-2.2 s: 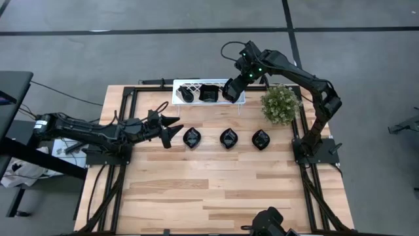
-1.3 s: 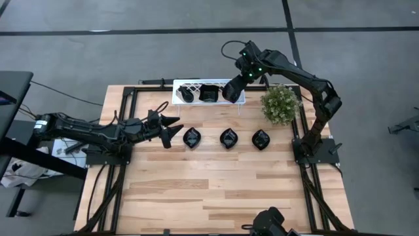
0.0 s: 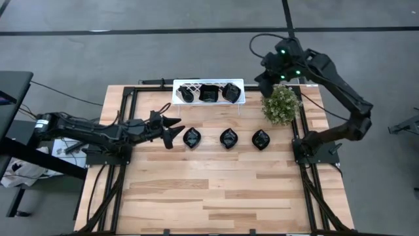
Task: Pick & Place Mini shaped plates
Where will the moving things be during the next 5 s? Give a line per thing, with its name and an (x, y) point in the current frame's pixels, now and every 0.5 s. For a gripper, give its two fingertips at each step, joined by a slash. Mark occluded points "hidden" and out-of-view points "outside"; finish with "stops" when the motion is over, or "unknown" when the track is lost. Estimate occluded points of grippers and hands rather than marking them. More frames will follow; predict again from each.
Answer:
robot's left gripper: (181, 120)/(185, 127) (185, 125)/(189, 131) (194, 121)/(199, 126) (183, 131)/(189, 133) (181, 130)/(187, 131) (184, 133)/(190, 134) (183, 131)/(190, 131) (183, 133)/(190, 134) (184, 134)/(190, 134) (186, 134)/(188, 134) (189, 136)/(189, 136)
robot's right gripper: (254, 79)/(254, 79) (263, 95)/(263, 95) (268, 103)/(268, 103) (274, 105)/(274, 105) stops

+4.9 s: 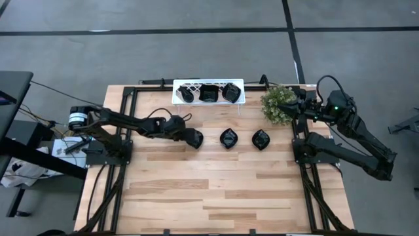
small black leaf-shaped plate: (194, 138) (199, 136) (203, 127) (206, 115) (205, 111) (205, 112) (206, 113) (208, 115) stops
robot's left gripper: (188, 136)/(188, 136) (191, 135)/(191, 135) (199, 124)/(199, 124) (200, 110)/(200, 110) (198, 105)/(198, 105) (197, 106)/(197, 106) (200, 112)/(200, 112) stops
robot's right gripper: (275, 105)/(275, 105) (275, 106)/(275, 105) (268, 111)/(268, 111) (249, 114)/(249, 114) (234, 108)/(234, 108) (217, 109)/(217, 105) (209, 109)/(210, 104) (210, 110)/(211, 106) (213, 110)/(214, 106) stops

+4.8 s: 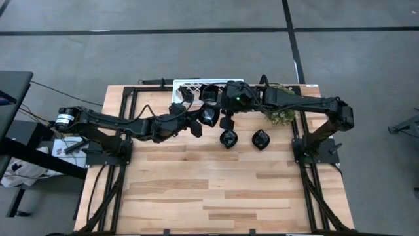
small black leaf-shaped plate: (209, 115) (210, 116) (217, 106) (225, 94) (229, 89) (230, 89) stops
robot's left gripper: (201, 111)/(201, 111) (201, 110)/(203, 111) (197, 106)/(203, 111) (196, 106)/(202, 110) (198, 110)/(204, 116) (199, 116)/(204, 122) stops
robot's right gripper: (213, 108)/(214, 107) (213, 108)/(213, 108) (215, 105)/(215, 105) (228, 86)/(228, 86) (238, 75)/(238, 75) (233, 80)/(233, 80) (236, 84)/(236, 84) (235, 84)/(235, 84) (235, 84)/(236, 83) (236, 80)/(237, 79) (246, 89)/(247, 87)

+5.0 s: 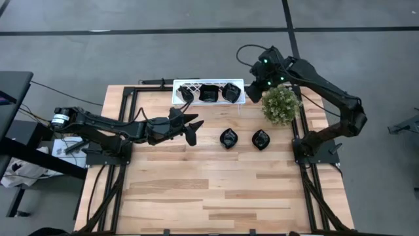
robot's left gripper: (199, 116)/(204, 122) (199, 116)/(204, 123) (190, 118)/(195, 124) (181, 121)/(185, 126) stops
robot's right gripper: (246, 89)/(247, 87) (252, 113)/(253, 111) (258, 137)/(259, 136) (249, 142)/(250, 141) (261, 145)/(263, 144) (264, 151)/(266, 151) (265, 141)/(271, 141) (266, 139)/(271, 140) (264, 137)/(268, 138) (264, 138)/(266, 138) (264, 141)/(264, 141)

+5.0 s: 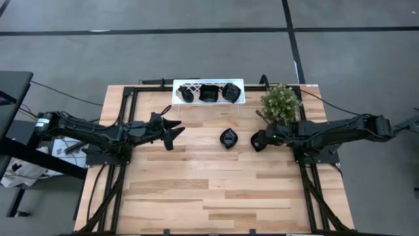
small black leaf-shaped plate: (259, 141) (254, 138) (249, 136) (246, 126) (240, 108) (233, 92) (230, 87) (232, 88) (232, 89) stops
robot's left gripper: (182, 122)/(185, 128) (182, 122)/(185, 128) (182, 122)/(185, 128) (182, 122)/(185, 128) (182, 122)/(185, 128) (181, 121)/(183, 126) (171, 119)/(172, 126) (170, 123)/(172, 130) (166, 122)/(167, 129) stops
robot's right gripper: (264, 141)/(264, 141) (259, 141)/(259, 141) (256, 139)/(256, 139) (251, 123)/(251, 123) (247, 104)/(247, 104) (239, 85)/(239, 85) (234, 82)/(234, 82) (238, 83)/(238, 83) stops

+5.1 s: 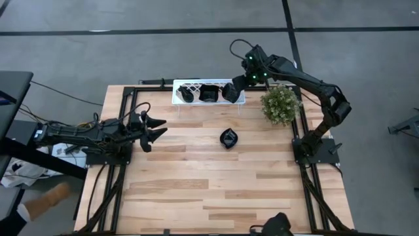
robot's right gripper: (236, 84)/(238, 83) (240, 88)/(242, 87) (244, 124)/(245, 123) (244, 143)/(246, 141) (241, 149)/(243, 148) (236, 146)/(240, 145) (234, 143)/(239, 142) (233, 141)/(238, 141) (230, 142)/(234, 142) stops

